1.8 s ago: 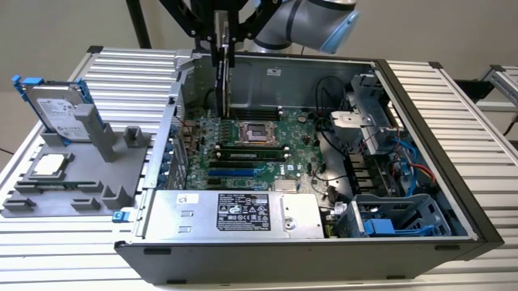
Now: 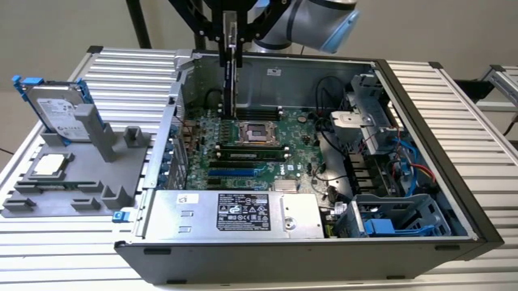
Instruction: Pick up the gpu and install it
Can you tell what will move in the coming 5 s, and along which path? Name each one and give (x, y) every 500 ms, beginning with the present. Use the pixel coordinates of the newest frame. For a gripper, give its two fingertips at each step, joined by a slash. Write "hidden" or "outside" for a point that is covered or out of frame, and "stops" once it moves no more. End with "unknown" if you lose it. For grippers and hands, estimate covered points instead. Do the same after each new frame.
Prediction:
graphics card with black cooler: (230, 75) (233, 75) (236, 75) (239, 75) (241, 75) (244, 75) (247, 75) (250, 75) (252, 75) (254, 75) (256, 75)
gripper: (231, 63)/(231, 63) (233, 63)/(233, 63) (235, 63)/(235, 63) (238, 63)/(238, 63) (241, 63)/(241, 63) (244, 63)/(244, 63) (246, 63)/(246, 63) (249, 63)/(249, 63) (252, 63)/(252, 63) (255, 63)/(255, 63) (256, 63)/(256, 63)

